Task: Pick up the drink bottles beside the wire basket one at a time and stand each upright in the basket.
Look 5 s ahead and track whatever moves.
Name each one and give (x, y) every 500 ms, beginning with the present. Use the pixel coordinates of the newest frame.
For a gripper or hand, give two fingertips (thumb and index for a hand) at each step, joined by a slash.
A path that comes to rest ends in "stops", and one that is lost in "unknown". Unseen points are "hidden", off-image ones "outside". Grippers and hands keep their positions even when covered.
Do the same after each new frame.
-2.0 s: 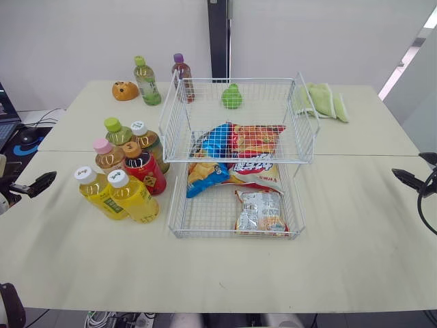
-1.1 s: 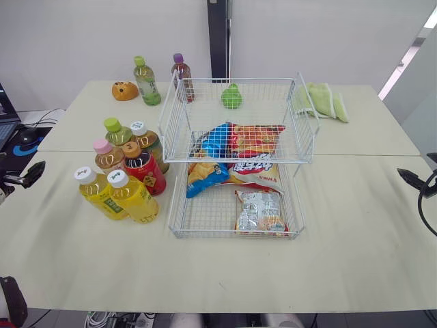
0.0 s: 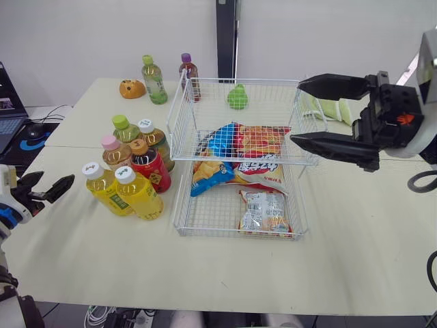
yellow bottle with green label: (109, 191) (108, 191) (111, 191) (112, 189) (113, 189) (110, 190) (108, 191) (92, 182) (54, 125) (125, 50) (192, 61)
pink bottle with pink cap: (124, 164) (122, 164) (125, 163) (127, 162) (128, 162) (124, 163) (123, 164) (123, 163) (127, 160) (134, 156) (132, 157)
pale green bottle with green cap: (132, 143) (130, 143) (133, 142) (135, 142) (136, 141) (133, 142) (131, 143) (132, 142) (135, 138) (143, 136) (142, 136)
yellow bottle with yellow label: (139, 195) (139, 195) (141, 194) (142, 193) (143, 193) (140, 194) (139, 195) (140, 194) (142, 192) (148, 188) hidden
red bottle with orange cap: (150, 167) (149, 167) (151, 167) (153, 166) (153, 166) (151, 167) (150, 167) (150, 167) (153, 164) (160, 161) hidden
left gripper: (44, 172)/(74, 175) (35, 179)/(67, 183) (6, 209)/(44, 209) (1, 251)/(28, 244) (13, 221)/(53, 219) (60, 177)/(96, 182) (83, 162)/(110, 167) (64, 151)/(88, 155) (21, 80)/(41, 86) (102, 2)/(118, 4) (183, 14)/(198, 23)
right gripper: (298, 85)/(290, 137) (276, 91)/(271, 141) (249, 128)/(255, 180) (238, 148)/(247, 197) (234, 152)/(244, 201) (239, 147)/(244, 197) (243, 144)/(243, 194) (242, 140)/(242, 190) (241, 132)/(240, 181) (259, 124)/(248, 171) (281, 128)/(262, 169)
human hand: outside (18, 126)/(31, 127) (27, 122)/(43, 123) (30, 122)/(47, 122) (31, 121)/(48, 120) (28, 122)/(44, 121) (26, 122)/(43, 121) (26, 122)/(42, 120) outside (35, 108)/(50, 106) (34, 109)/(49, 107)

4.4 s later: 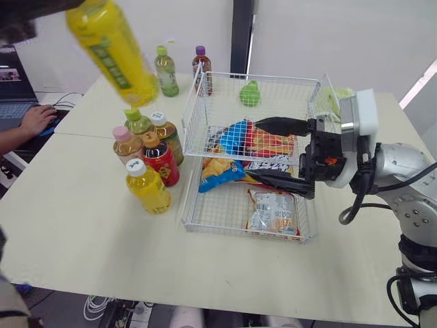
yellow bottle with green label: (112, 47) (178, 59) (245, 71) (297, 80) (289, 79) (288, 79) (290, 82) (289, 84) (285, 83) (286, 82) (289, 81)
pink bottle with pink cap: (134, 156) (133, 157) (131, 157) (130, 158) hidden (130, 157) (134, 156) (134, 156) (127, 160) (126, 159) (100, 150)
pale green bottle with green cap: (143, 136) (142, 136) (140, 136) (139, 136) (134, 137) (137, 137) (142, 136) (143, 137) (135, 139) stops
left gripper: (85, 0)/(102, 0) (167, 11)/(182, 19) (248, 23)/(261, 38) (311, 28)/(327, 51) (245, 5)/(263, 10) (71, 36)/(102, 46) (13, 140)/(42, 143) (27, 189)/(53, 188) (96, 133)/(126, 141) (106, 129)/(129, 135) (82, 112)/(102, 118)
right gripper: (254, 124)/(245, 172) (277, 127)/(259, 170) (299, 131)/(273, 168) (316, 134)/(283, 167) (299, 130)/(272, 167) (256, 133)/(246, 177) (238, 132)/(235, 178) (234, 129)/(231, 175) (240, 126)/(232, 171) (244, 125)/(234, 170) (246, 121)/(235, 165)
human hand: (35, 108)/(50, 106) (34, 109)/(49, 107) (34, 110)/(49, 108) (33, 111)/(49, 109) (27, 112)/(44, 110) (30, 112)/(39, 109) outside outside outside outside outside

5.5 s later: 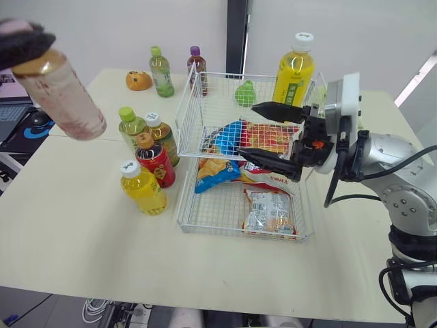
pink bottle with pink cap: (59, 87) (171, 36) (242, 58) (255, 70) (252, 75) (252, 77) (257, 82) (256, 81) stops
pale green bottle with green cap: (137, 136) (138, 135) hidden hidden hidden (132, 136) (142, 136) (139, 136) (136, 137) (130, 134) (115, 117)
left gripper: (41, 26)/(56, 37) (171, 0)/(186, 0) (250, 5)/(264, 20) (266, 16)/(283, 36) (225, 0)/(252, 8) (48, 38)/(84, 46) (0, 208)/(36, 205) (38, 174)/(72, 174) (76, 139)/(107, 143) (103, 106)/(132, 114) (89, 82)/(115, 90)
right gripper: (251, 108)/(237, 150) (277, 105)/(254, 143) (297, 116)/(267, 150) (303, 119)/(271, 152) (296, 119)/(266, 152) (256, 113)/(240, 152) (231, 114)/(223, 156) (238, 114)/(226, 155) (244, 113)/(230, 154) (250, 112)/(233, 152) (252, 109)/(234, 149)

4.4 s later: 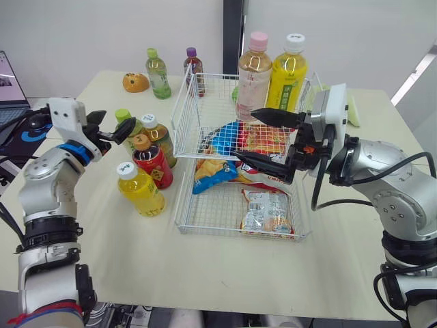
pale green bottle with green cap: (133, 137) (118, 121) (104, 104) (89, 87) (164, 38) (209, 48) (220, 66) (219, 73) (218, 74) (222, 76) (222, 77)
left gripper: (106, 111)/(135, 118) (91, 87)/(118, 95) (77, 63)/(101, 72) (63, 39)/(84, 49) (153, 2)/(171, 5) (209, 0)/(223, 9) (222, 15)/(237, 31) (182, 20)/(203, 39) (76, 92)/(108, 107) (23, 193)/(66, 200) (49, 210)/(90, 217)
right gripper: (250, 113)/(233, 152) (252, 110)/(234, 150) (254, 107)/(236, 147) (255, 105)/(237, 144) (266, 104)/(245, 142) (285, 104)/(258, 140) (290, 106)/(261, 142) (283, 109)/(257, 145) (254, 115)/(242, 156) (230, 120)/(231, 164) (230, 119)/(231, 164)

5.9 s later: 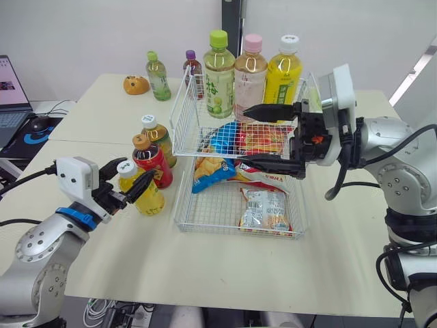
yellow bottle with green label: (283, 82) (286, 81) (288, 81) (291, 80) (292, 80) (292, 80) (291, 80) (285, 80) stops
pink bottle with pink cap: (249, 80) (252, 79) (254, 78) (257, 77) (259, 77) (259, 77) (258, 77) (252, 77) stops
yellow bottle with yellow label: (141, 189) (125, 149) (109, 108) (156, 72) (234, 76) (284, 96) (297, 101) (292, 100) (291, 101) (294, 101) (290, 101)
left gripper: (127, 158)/(155, 170) (112, 103)/(134, 116) (97, 49)/(113, 62) (151, 11)/(164, 16) (246, 23)/(255, 32) (308, 50)/(314, 66) (319, 29)/(330, 58) (220, 23)/(243, 52) (109, 111)/(140, 123) (52, 203)/(90, 205) (95, 150)/(130, 158)
right gripper: (242, 113)/(237, 158) (245, 111)/(237, 154) (247, 110)/(237, 151) (265, 104)/(249, 143) (291, 109)/(267, 144) (311, 118)/(280, 151) (316, 120)/(284, 152) (289, 117)/(266, 153) (255, 117)/(242, 157) (232, 120)/(226, 161) (239, 116)/(230, 157)

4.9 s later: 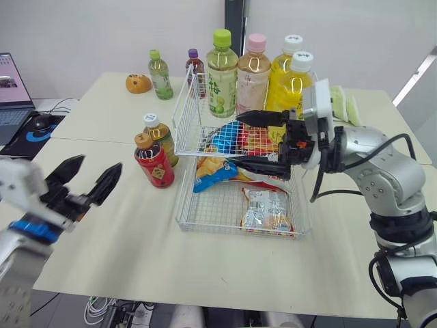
red bottle with orange cap: (154, 162) (151, 163) (149, 161) (135, 142) (125, 72) (200, 65) (237, 90) (243, 94) (240, 93) (243, 93) (244, 94)
left gripper: (85, 155)/(122, 163) (127, 134)/(156, 143) (137, 131)/(153, 137) (120, 107)/(138, 113) (105, 18)/(122, 19) (201, 0)/(213, 4) (250, 40)/(257, 55) (258, 30)/(268, 57) (187, 20)/(205, 45) (97, 107)/(126, 119) (77, 178)/(109, 183)
right gripper: (236, 118)/(227, 159) (250, 113)/(238, 154) (253, 112)/(240, 153) (256, 109)/(242, 150) (261, 104)/(246, 144) (280, 103)/(257, 141) (300, 108)/(271, 143) (308, 110)/(277, 145) (297, 112)/(270, 149) (257, 113)/(242, 156) (238, 116)/(227, 159)

